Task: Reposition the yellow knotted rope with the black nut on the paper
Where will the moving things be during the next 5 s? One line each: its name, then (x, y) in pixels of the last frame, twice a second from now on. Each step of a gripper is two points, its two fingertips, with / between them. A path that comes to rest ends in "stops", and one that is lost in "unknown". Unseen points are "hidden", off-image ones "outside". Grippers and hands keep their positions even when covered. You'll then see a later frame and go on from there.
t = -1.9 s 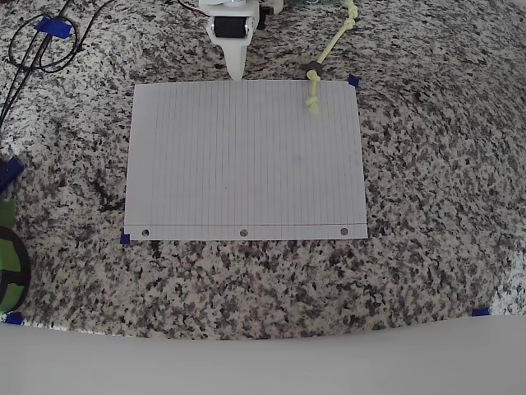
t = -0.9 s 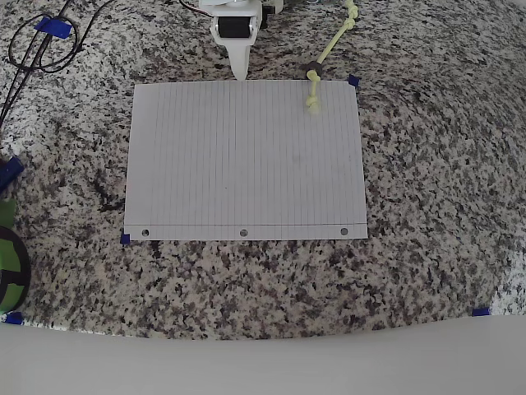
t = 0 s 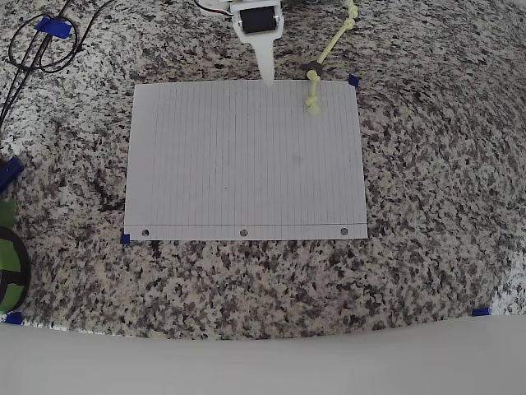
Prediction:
yellow knotted rope with black nut: (329, 53) (329, 53) (329, 53) (329, 53) (329, 53) (329, 53) (329, 53) (328, 53) (323, 57) (274, 88) (128, 111)
white and green gripper: (269, 81)/(270, 84) (286, 85)/(286, 87) (302, 88)/(303, 91) (298, 90)/(303, 89) (302, 90)/(319, 88) (303, 94)/(323, 92) (301, 99)/(322, 98) (300, 104)/(320, 103) (299, 108)/(315, 108) (249, 113)/(271, 114) (114, 98)/(138, 98)

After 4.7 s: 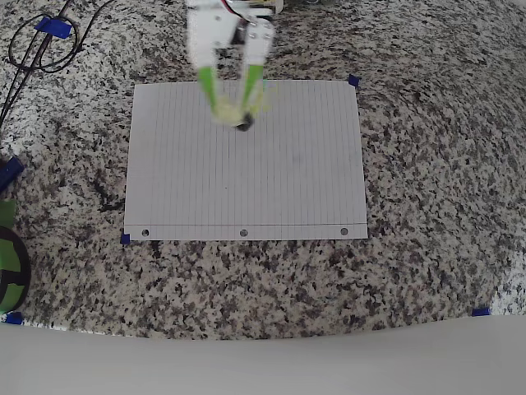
yellow knotted rope with black nut: (244, 107) (101, 110) (161, 103) (204, 105) (215, 103) (227, 101) (239, 109) stops
white and green gripper: (215, 116)/(242, 117) (97, 95)/(119, 94) (180, 107)/(197, 101) (256, 106)/(269, 98) (272, 103)/(284, 95) (288, 101)/(299, 93) (295, 101)/(316, 92) (282, 101)/(308, 95) (235, 96)/(239, 99) (194, 90)/(192, 100) (179, 86)/(174, 105)

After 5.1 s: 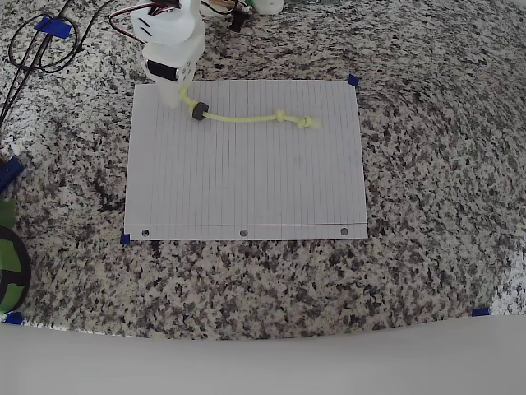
yellow knotted rope with black nut: (242, 111) (240, 113) (240, 114) (239, 114) (229, 114) (190, 115) (116, 121) (91, 125) (139, 125) (186, 124) (222, 120)
white and green gripper: (178, 86)/(172, 107) (179, 88)/(173, 108) (180, 90)/(174, 109) (180, 92)/(176, 108) (173, 95)/(170, 105) (138, 99)/(137, 110) (79, 111)/(83, 117) (68, 119)/(76, 119) (131, 120)/(140, 114) (194, 121)/(204, 109) (250, 117)/(257, 103)

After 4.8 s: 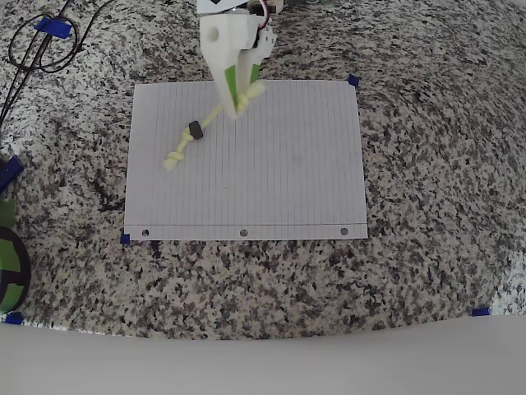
yellow knotted rope with black nut: (213, 123) (235, 115) (255, 109) (251, 112) (247, 117) (256, 111) (261, 118) (270, 132) (270, 132) (269, 131) (260, 128)
white and green gripper: (233, 118)/(242, 105) (275, 114)/(279, 100) (301, 107)/(302, 94) (292, 107)/(296, 94) (284, 109)/(290, 96) (295, 107)/(302, 97) (298, 108)/(321, 97) (286, 111)/(325, 99) (254, 125)/(262, 125) (234, 146)/(237, 149) (224, 139)/(226, 142)

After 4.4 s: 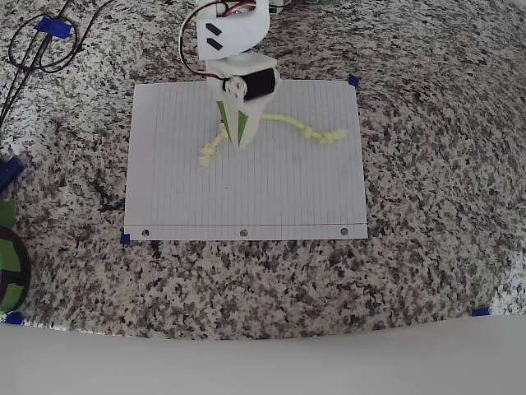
yellow knotted rope with black nut: (270, 132) (262, 129) (253, 126) (245, 123) (245, 123) (245, 123) (244, 125) (243, 127) (243, 127) (246, 125) (250, 123)
white and green gripper: (236, 147)/(239, 150) (226, 140)/(228, 143) (216, 134)/(217, 137) (205, 127)/(206, 131) (254, 115)/(257, 118) (246, 104)/(249, 107) (236, 108)/(239, 112) (234, 117)/(236, 120) (254, 138)/(258, 141) (266, 145)/(270, 148) (273, 142)/(277, 145)

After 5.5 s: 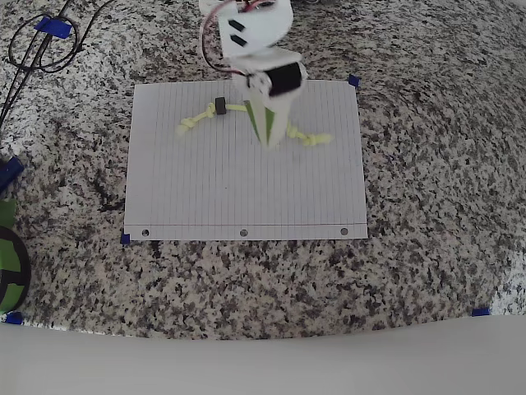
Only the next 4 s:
white and green gripper: (265, 146)/(270, 150) (240, 105)/(242, 109) (239, 81)/(240, 84) (241, 76)/(241, 78) stops

